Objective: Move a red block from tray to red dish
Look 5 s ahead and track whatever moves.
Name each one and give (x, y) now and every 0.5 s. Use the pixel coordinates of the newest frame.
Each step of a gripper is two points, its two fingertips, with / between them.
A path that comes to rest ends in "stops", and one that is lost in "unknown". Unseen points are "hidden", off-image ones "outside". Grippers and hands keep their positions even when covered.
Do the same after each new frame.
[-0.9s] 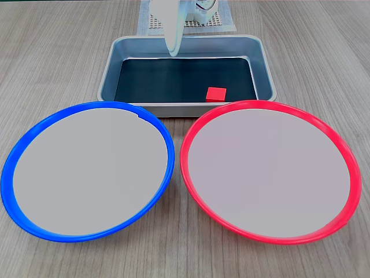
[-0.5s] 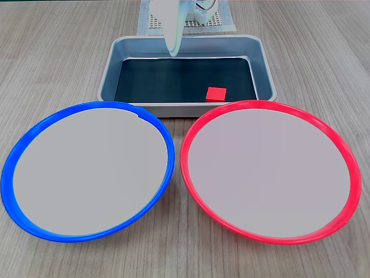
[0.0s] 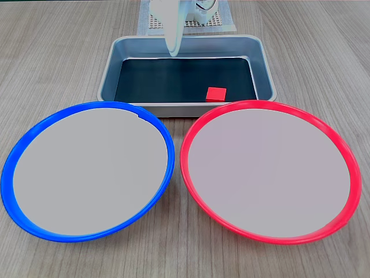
red block: (216, 97) (216, 97) (216, 97) (216, 97) (210, 96) (202, 95) (208, 107) (228, 136) (243, 167) (245, 180) (246, 182)
white robot gripper: (173, 56)/(175, 54) (156, 50)/(164, 47) (180, 72)/(219, 70) (189, 90)/(234, 88) (188, 101)/(225, 100) (187, 102)/(214, 102) (196, 114)/(220, 115) (215, 143)/(241, 145) (230, 174)/(257, 175) (242, 134)/(320, 131) outside

